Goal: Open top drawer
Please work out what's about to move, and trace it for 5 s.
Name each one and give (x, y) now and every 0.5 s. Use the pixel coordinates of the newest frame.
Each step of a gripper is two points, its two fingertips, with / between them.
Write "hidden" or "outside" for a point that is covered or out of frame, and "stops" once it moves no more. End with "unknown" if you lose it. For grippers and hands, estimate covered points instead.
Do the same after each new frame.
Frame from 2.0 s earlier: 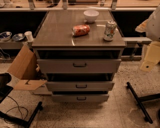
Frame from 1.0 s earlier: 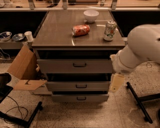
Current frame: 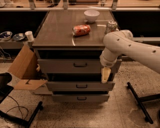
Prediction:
grey drawer with black handle: (79, 53) (79, 53) (79, 55) (80, 57) (80, 59) (79, 61) (79, 63) (79, 65) stops
robot gripper with yellow fingers: (104, 83)/(103, 77) (104, 78)/(103, 72) (106, 76)/(104, 70) (108, 75)/(106, 70) (110, 74)/(108, 71) (112, 78)/(109, 74) (112, 80)/(109, 76) (113, 83)/(111, 79) (114, 84)/(111, 80) (114, 86)/(111, 81) (114, 89)/(112, 82)

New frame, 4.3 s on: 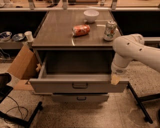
grey drawer with black handle: (79, 66) (79, 66) (79, 66) (79, 67) (79, 69) (79, 70) (79, 72) (79, 74) (79, 76) (79, 79) (79, 82)
robot gripper with yellow fingers: (114, 85)/(111, 80) (114, 88)/(111, 82) (114, 91)/(112, 83) (114, 93)/(112, 86) (115, 95)/(113, 89) (116, 96)/(113, 91) (116, 96)/(113, 92) (118, 98)/(114, 94) (120, 102)/(116, 98) (122, 107)/(118, 102) (123, 113)/(119, 108)

